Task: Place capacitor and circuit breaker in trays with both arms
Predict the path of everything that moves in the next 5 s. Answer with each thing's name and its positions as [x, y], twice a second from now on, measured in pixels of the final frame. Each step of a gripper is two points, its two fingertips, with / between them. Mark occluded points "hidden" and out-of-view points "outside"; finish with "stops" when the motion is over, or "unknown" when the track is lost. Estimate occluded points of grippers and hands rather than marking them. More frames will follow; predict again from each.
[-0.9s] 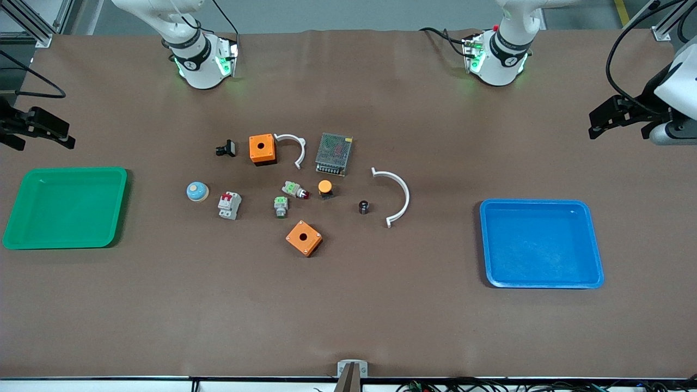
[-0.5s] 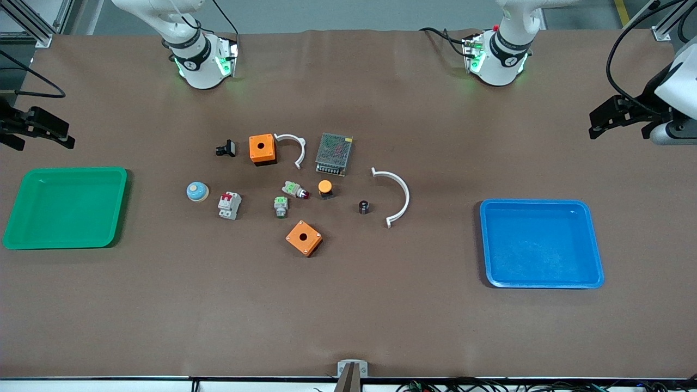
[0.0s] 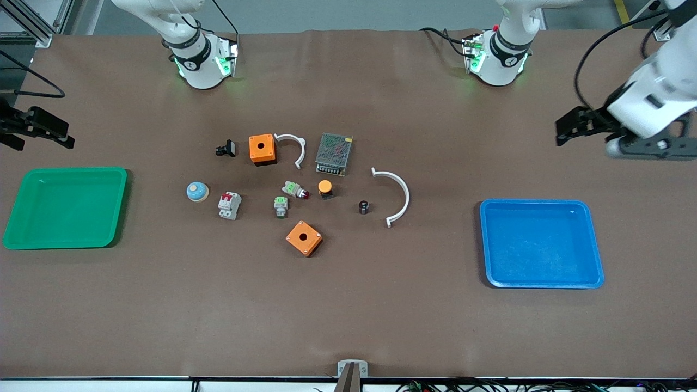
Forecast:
white circuit breaker with red switch: [229, 205] [229, 205] [229, 205] [229, 205] [229, 205] [229, 205] [229, 205] [229, 205] [229, 205] [214, 205] [167, 205]
robot's left gripper: [558, 143]/[603, 145] [478, 185]/[516, 180] [409, 221]/[441, 212] [366, 224]/[391, 209] [356, 219]/[375, 204] [356, 219]/[372, 206] [359, 216]/[373, 205] [359, 213]/[370, 204] [360, 215]/[368, 208] [393, 245]/[401, 238] [448, 257]/[457, 249]
robot's right gripper: [26, 146]/[72, 145] [39, 152]/[86, 148] [62, 159]/[109, 152] [154, 187]/[193, 183] [199, 201]/[231, 200] [194, 203]/[224, 204] [204, 207]/[232, 209] [209, 204]/[236, 207] [216, 204]/[233, 205] [220, 204]/[231, 205] [201, 201]/[213, 203]

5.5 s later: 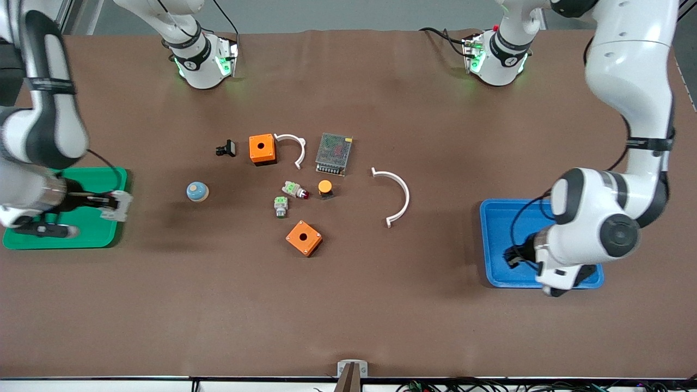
white circuit breaker with red switch: [117, 206] [82, 206] [61, 209] stops
robot's left gripper: [508, 257]/[517, 251] [546, 248]/[556, 244] [545, 246]/[556, 244] [549, 254]/[574, 249] [591, 252]/[628, 246] [617, 192]/[665, 187] [614, 136]/[666, 136] [599, 119]/[649, 118] [591, 123]/[640, 121] stops
robot's right gripper: [99, 203]/[113, 204] [44, 200]/[57, 200] [53, 207]/[65, 207] [45, 211]/[64, 210] outside/[33, 186] [21, 151]/[59, 152] [75, 145]/[111, 145] [70, 145]/[109, 147] [47, 144]/[88, 147] [35, 158]/[78, 160] [33, 158]/[76, 161]

